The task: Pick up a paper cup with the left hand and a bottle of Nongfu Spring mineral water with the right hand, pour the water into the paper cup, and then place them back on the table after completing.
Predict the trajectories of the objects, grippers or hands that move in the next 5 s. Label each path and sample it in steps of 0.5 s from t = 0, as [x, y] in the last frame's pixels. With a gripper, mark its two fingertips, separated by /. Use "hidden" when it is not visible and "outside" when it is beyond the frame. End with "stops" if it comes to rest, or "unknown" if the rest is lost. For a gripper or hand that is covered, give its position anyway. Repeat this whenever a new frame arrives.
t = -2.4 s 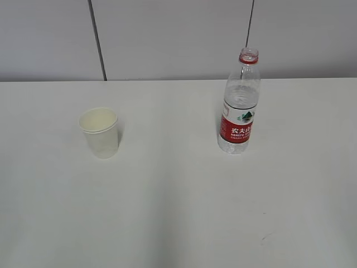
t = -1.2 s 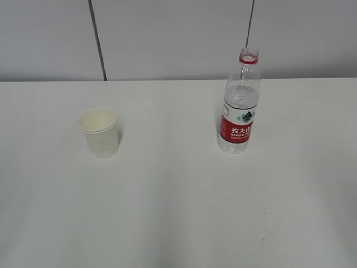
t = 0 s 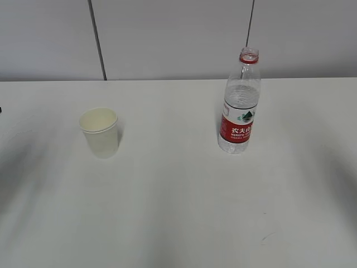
robot's left gripper: outside [12, 115]/[26, 118] [45, 129]/[62, 135] [63, 160]/[88, 169] [83, 138]/[106, 148] [102, 131]/[123, 139] [105, 131]/[118, 137] stops
robot's right gripper: outside outside outside outside outside outside outside [329, 67]/outside [294, 76]/[326, 75] [263, 92]/[291, 85] [252, 101]/[279, 94]

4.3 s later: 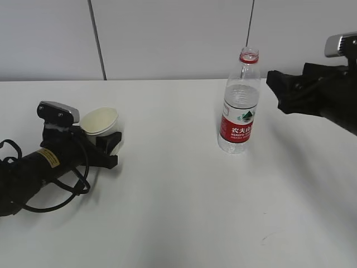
white paper cup: [103, 132] [102, 132] [102, 132] [102, 132] [102, 132] [102, 132] [102, 132] [106, 133] [121, 137] [136, 141] [146, 144]
robot's left gripper: [104, 131]/[118, 136] [104, 131]/[118, 136] [104, 131]/[118, 136] [104, 131]/[118, 136] [104, 131]/[118, 136] [104, 131]/[118, 136] [104, 131]/[118, 136] [104, 131]/[118, 136] [116, 136]/[129, 143] [143, 142]/[155, 151] [148, 141]/[160, 149]
robot's right gripper: [272, 78]/[302, 71] [256, 100]/[283, 93] [251, 105]/[277, 98] [244, 110]/[269, 102] [237, 116]/[264, 109] [227, 114]/[252, 109] [222, 108]/[247, 102] [225, 107]/[243, 103] [227, 107]/[243, 103] [225, 109]/[240, 103] [223, 109]/[238, 102]

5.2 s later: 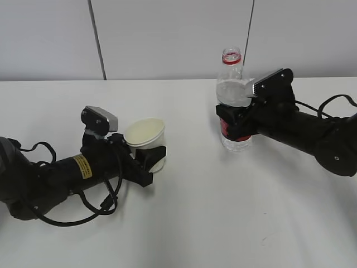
white paper cup: [147, 145] [156, 134] [178, 132] [178, 134] [183, 140] [185, 142] stops
clear water bottle with red label: [234, 103] [235, 102] [235, 102] [237, 100] [238, 99] [240, 97] [241, 92] [243, 86] stops
robot's left gripper: [150, 143]/[162, 151] [160, 132]/[172, 140] [183, 129]/[194, 139] [183, 130]/[194, 140] [186, 136]/[197, 147] [189, 140]/[200, 151] stops
robot's right gripper: [222, 110]/[236, 101] [224, 110]/[237, 99] [223, 112]/[234, 97] [225, 110]/[234, 92] [227, 106]/[234, 88] [231, 106]/[236, 86] [233, 98]/[239, 78] [235, 93]/[239, 73] [237, 92]/[239, 72] [237, 90]/[239, 70] [239, 88]/[240, 68]

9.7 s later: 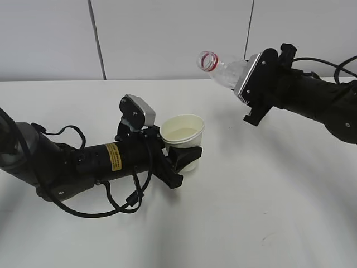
white paper cup: [183, 143] [182, 142] [182, 141] [181, 140] [170, 131] [141, 119] [108, 111] [100, 116] stops
clear water bottle with red label: [243, 79] [245, 75] [247, 71] [253, 66] stops
robot's left gripper: [187, 140]/[198, 151] [187, 140]/[198, 150] [186, 139]/[197, 149] [184, 137]/[196, 147] [174, 130]/[186, 138] [144, 118]/[156, 125] [112, 111]/[125, 116] [102, 116]/[116, 120] [102, 116]/[116, 120] [94, 117]/[116, 122] [85, 120]/[108, 125]
robot's right gripper: [235, 85]/[245, 66] [233, 83]/[247, 69] [234, 79]/[250, 71] [240, 73]/[257, 69] [240, 76]/[257, 73] [240, 76]/[257, 73] [240, 72]/[256, 69] stops

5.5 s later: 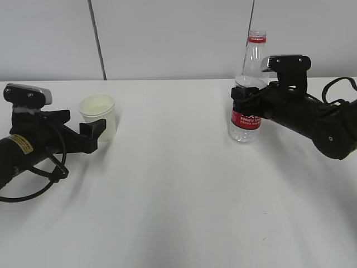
clear water bottle with red label: [249, 89] [247, 93] [247, 93] [248, 94] [248, 95] [246, 97] [249, 101] stops
robot's right gripper: [236, 92]/[252, 90] [234, 96]/[250, 94] [234, 96]/[250, 94] [230, 99]/[252, 95] [231, 100]/[253, 96] [228, 103]/[250, 98] [231, 107]/[253, 101] [230, 107]/[253, 101] [231, 101]/[256, 94] [237, 92]/[264, 85] [236, 97]/[261, 90]

